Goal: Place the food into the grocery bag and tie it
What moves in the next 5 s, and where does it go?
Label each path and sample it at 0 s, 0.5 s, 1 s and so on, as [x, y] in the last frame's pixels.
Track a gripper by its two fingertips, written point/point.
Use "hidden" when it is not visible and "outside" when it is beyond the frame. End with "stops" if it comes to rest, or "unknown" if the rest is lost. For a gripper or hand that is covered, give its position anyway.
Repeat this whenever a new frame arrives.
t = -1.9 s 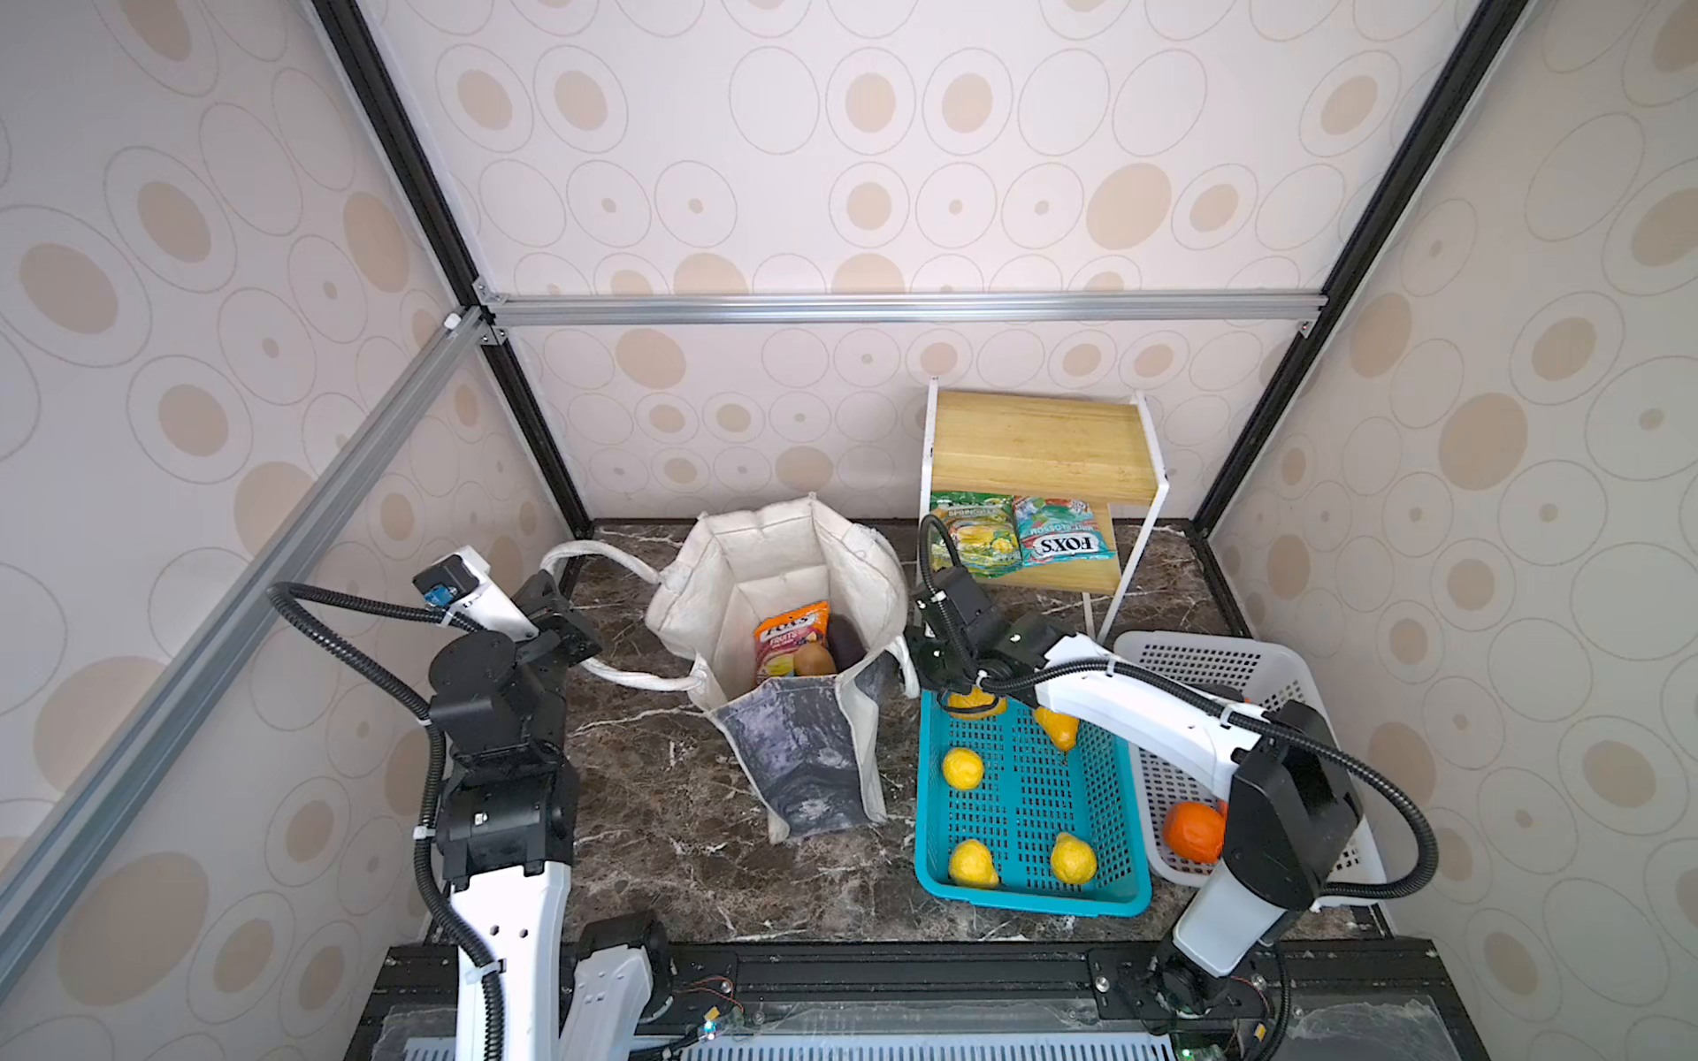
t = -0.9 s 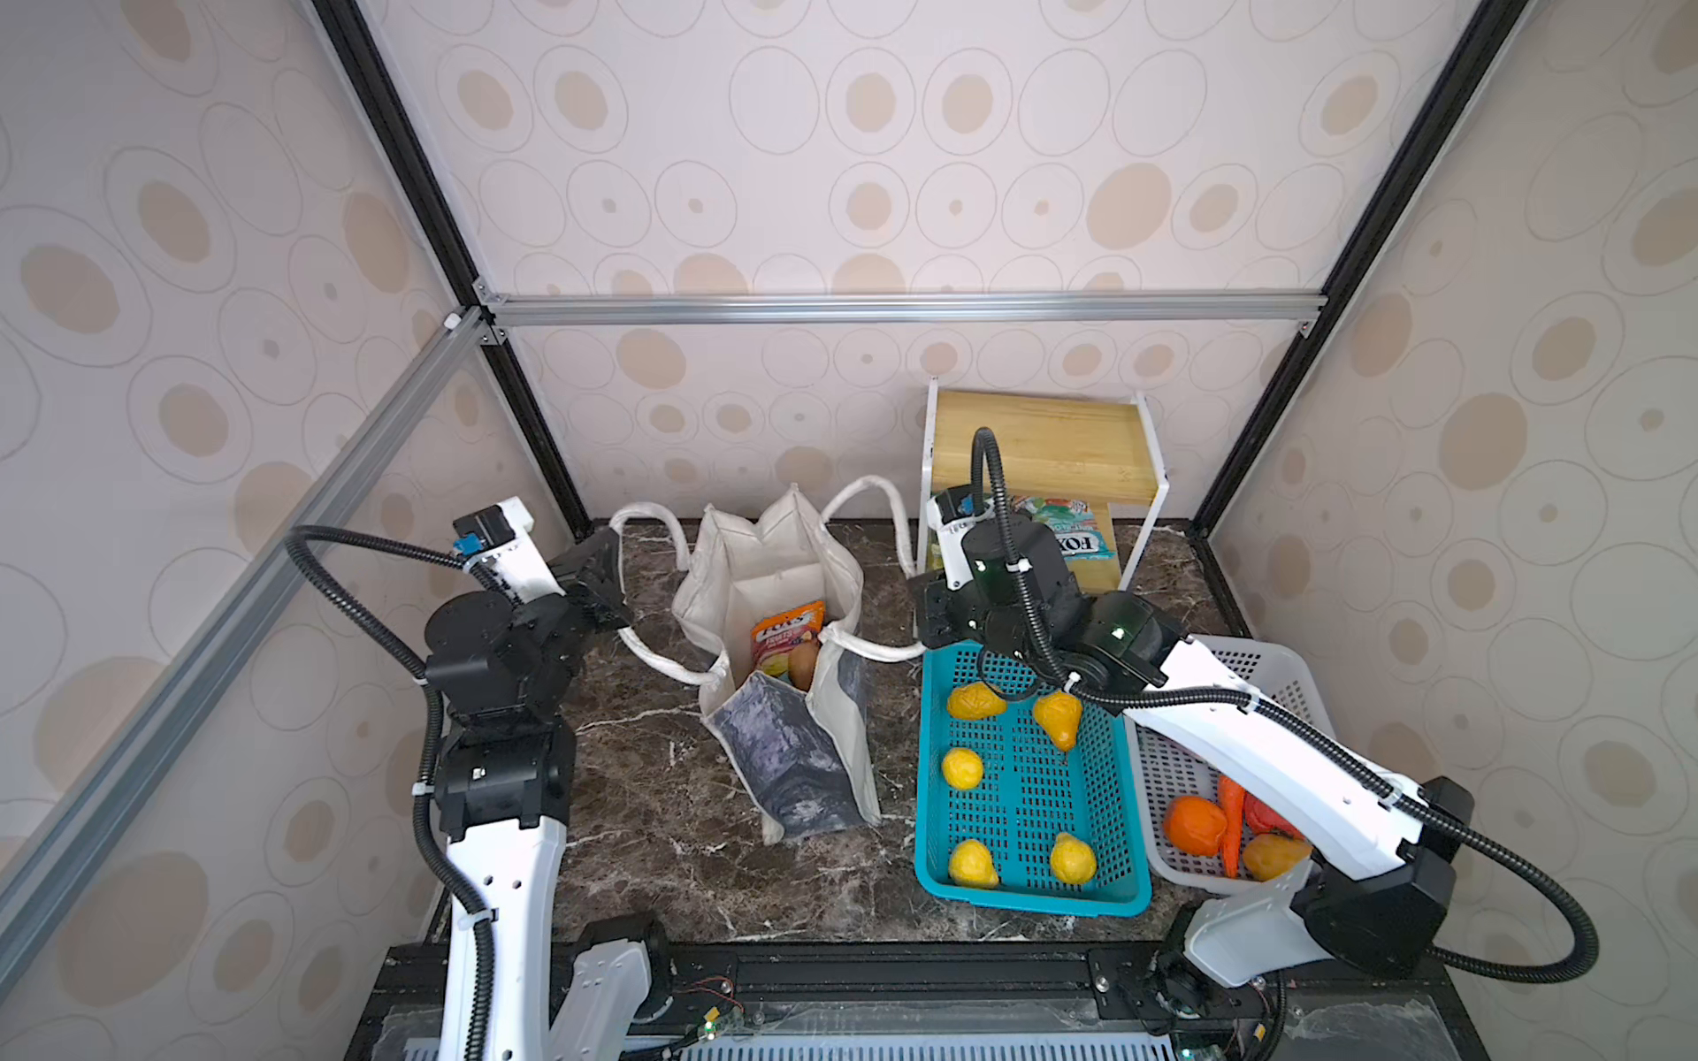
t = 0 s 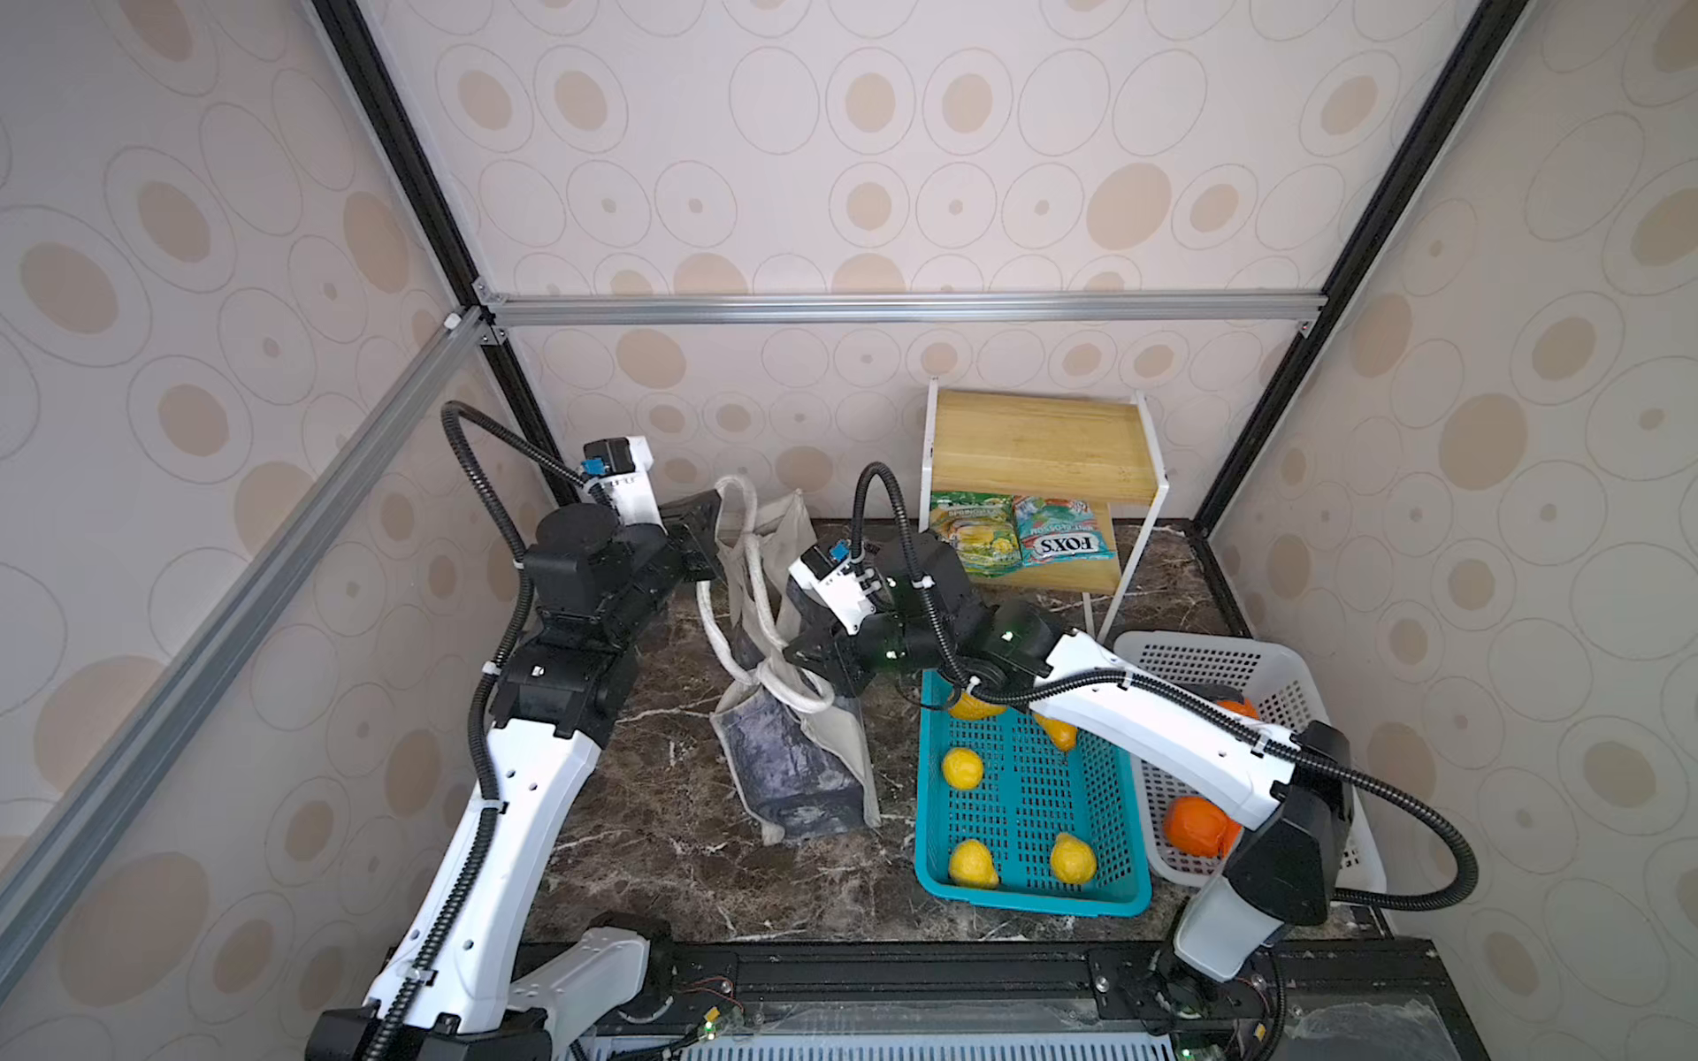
robot's left gripper: [716, 497]/[719, 497] [761, 521]/[764, 522] [722, 523]/[763, 525] [688, 487]/[726, 480] [739, 471]/[749, 468] [740, 479]/[753, 474] [733, 499]/[749, 493] [726, 494]/[730, 492] [728, 502]/[732, 500] [725, 519]/[729, 518] [732, 549]/[735, 548]
robot's right gripper: [785, 655]/[789, 652] [759, 591]/[762, 589] [758, 559]/[760, 558] [762, 562]/[764, 561] [761, 568]/[764, 566] [761, 571]/[763, 570] [763, 576]/[765, 575] [768, 594]/[812, 573] [818, 643]/[847, 618] [762, 660]/[775, 627] [750, 690]/[754, 651]

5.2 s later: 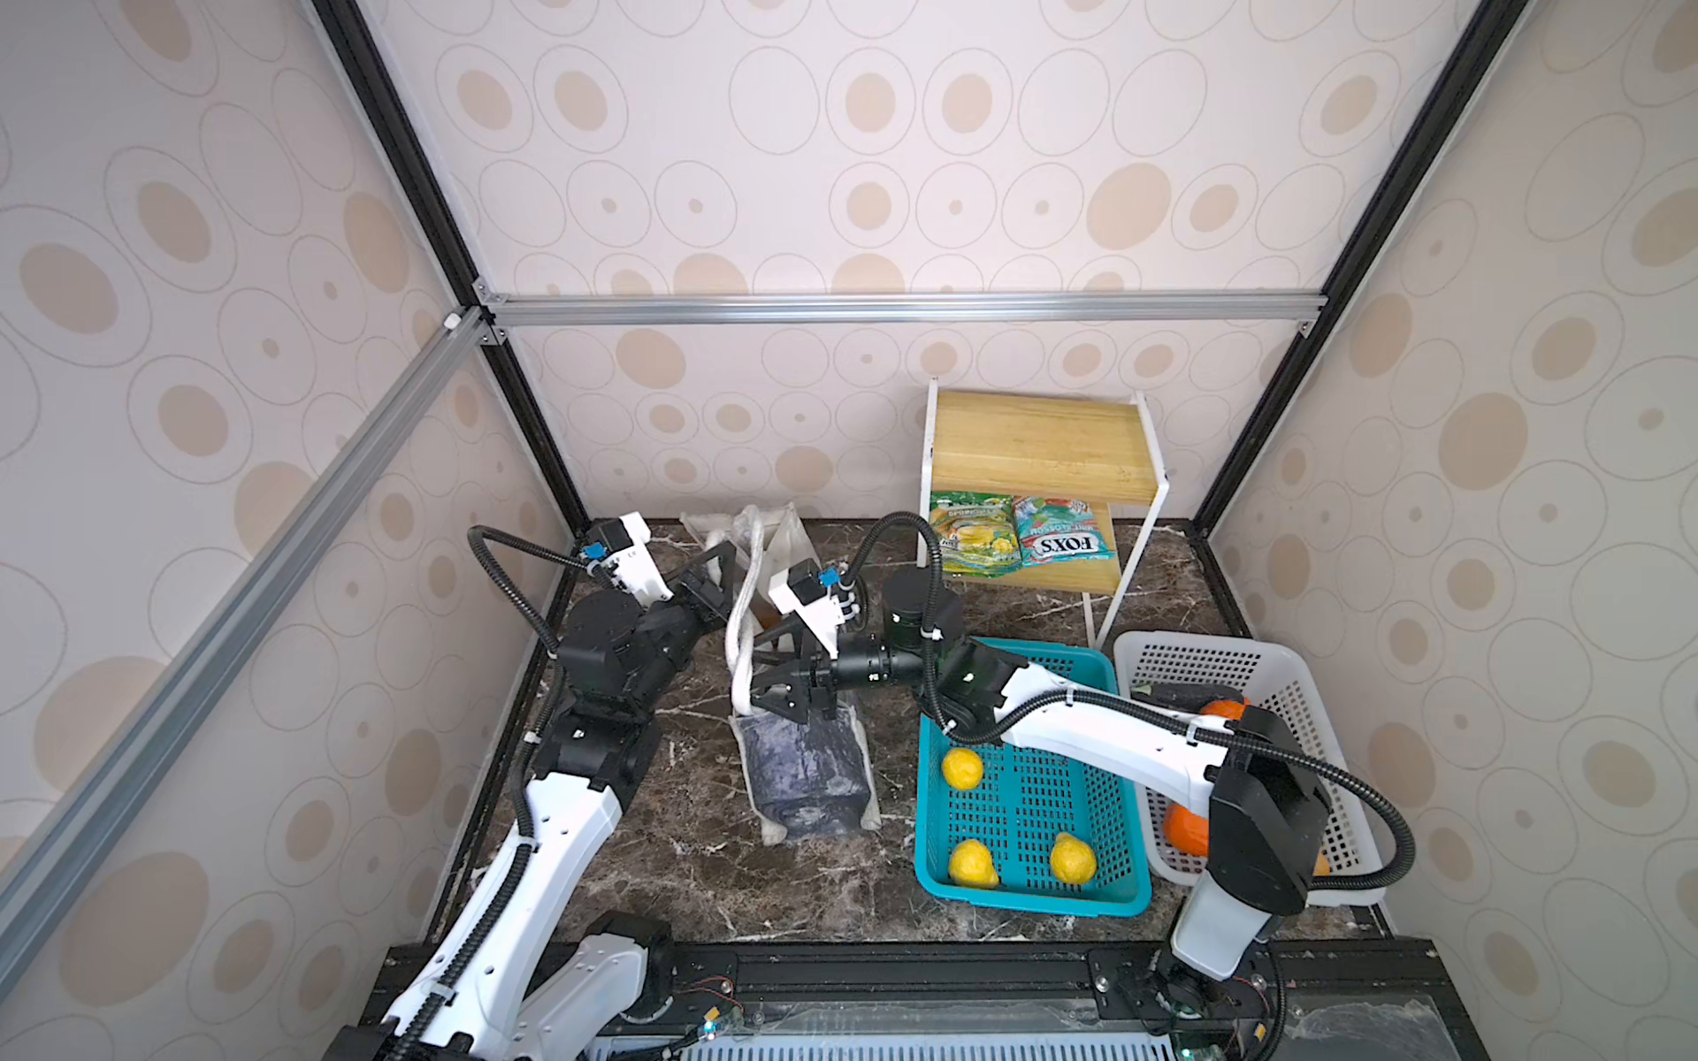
cream canvas tote bag: [791, 674] [788, 674] [763, 674] [761, 674] [761, 674] [761, 674] [761, 674] [761, 674] [761, 674] [759, 672] [748, 661]
robot's left gripper: [728, 549]/[731, 547] [679, 532]/[683, 530] [594, 535]/[597, 533] [581, 553]/[583, 551] [592, 572]/[594, 569] [588, 577]/[590, 575] [589, 574]/[591, 571] [599, 565]/[601, 563] [605, 558]/[608, 556] [585, 541]/[587, 538] [573, 552]/[575, 549]
robot's right gripper: [734, 693]/[739, 657] [757, 654]/[759, 650] [791, 610]/[794, 608] [814, 597]/[818, 597] [835, 602]/[838, 602] [818, 609]/[821, 608] [811, 616]/[838, 599] [773, 631]/[797, 600] [739, 637]/[764, 594] [743, 606]/[745, 604] [831, 575]/[833, 575]

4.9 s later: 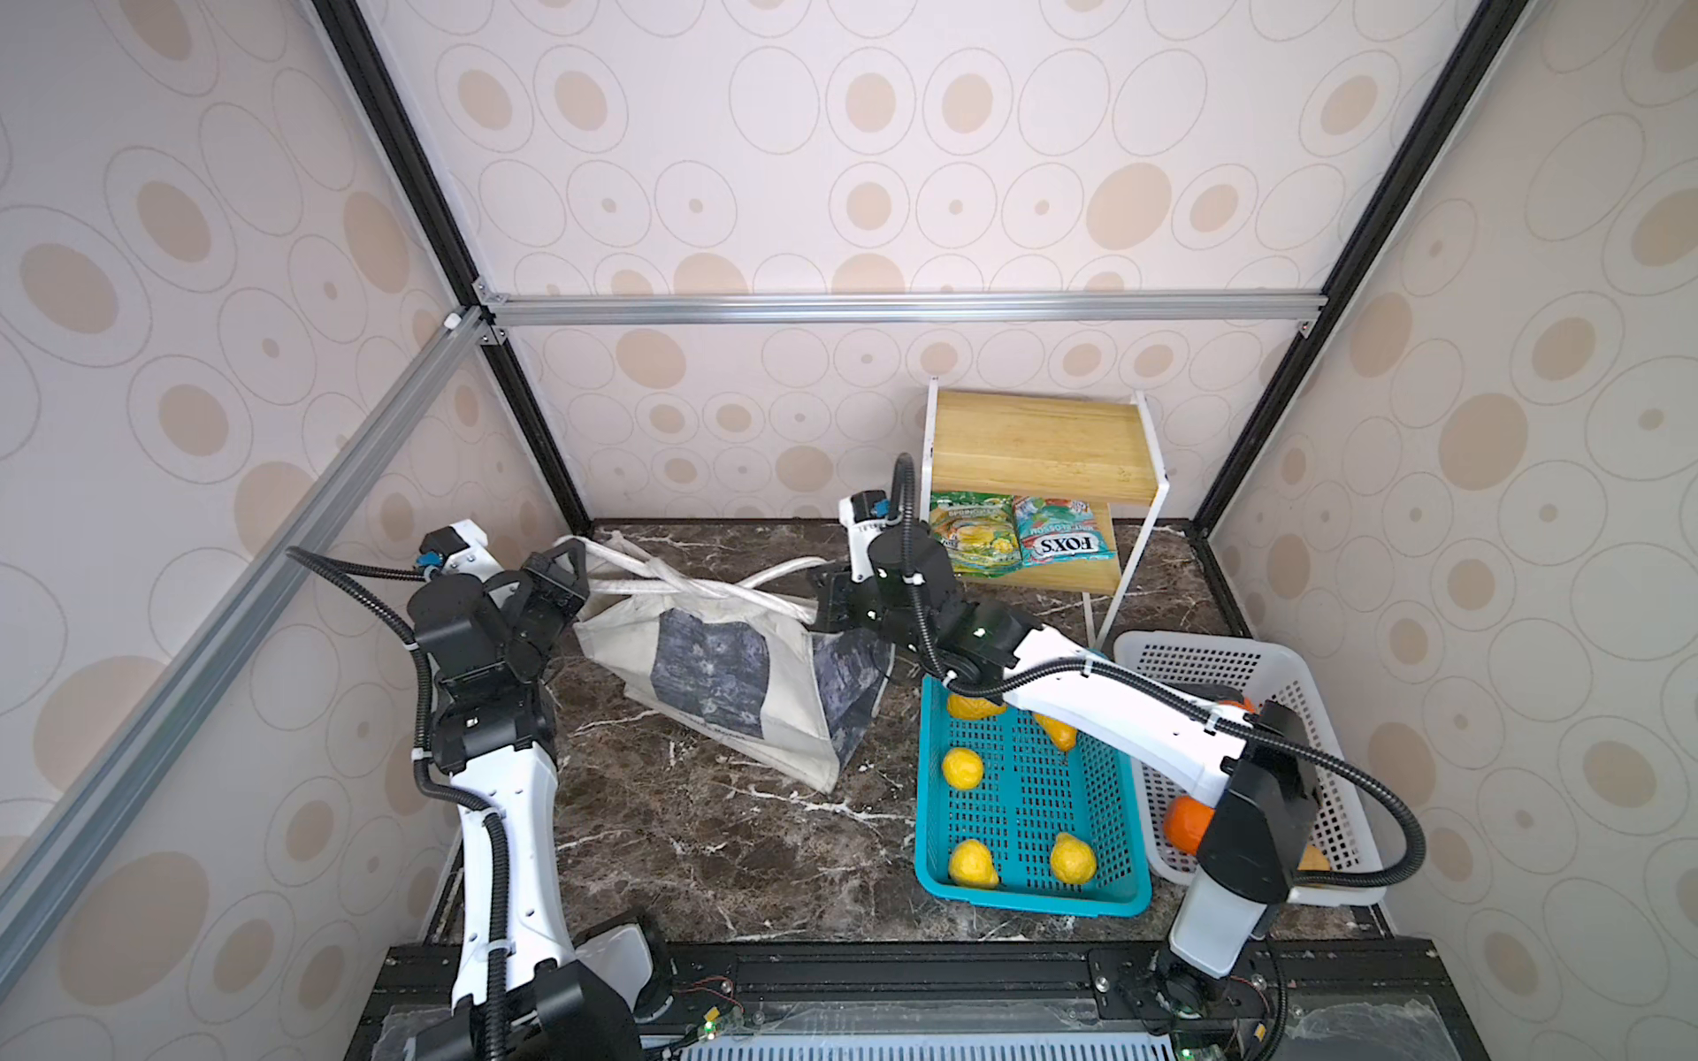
white basket of vegetables: [1244, 767] [1244, 767] [1244, 767] [1244, 767] [1244, 767] [1244, 767] [1244, 767] [1244, 767] [1232, 763] [1217, 760] [1206, 757]
robot's left gripper: [563, 547]/[565, 544] [586, 582]/[588, 578] [570, 582]/[571, 579] [594, 549]/[596, 546] [615, 536]/[618, 534] [583, 553]/[613, 523] [584, 594]/[635, 563] [656, 681]/[702, 657] [665, 698]/[713, 675] [648, 695]/[697, 667] [604, 711]/[663, 676]
robot's right gripper: [815, 571]/[818, 571] [852, 581]/[854, 582] [829, 550]/[831, 550] [826, 503]/[829, 503] [835, 511]/[838, 510] [791, 539]/[849, 519] [944, 577]/[1018, 559] [1170, 677]/[1206, 695] [1134, 700]/[1150, 709] [1099, 708]/[1114, 716] [1153, 676]/[1207, 699]

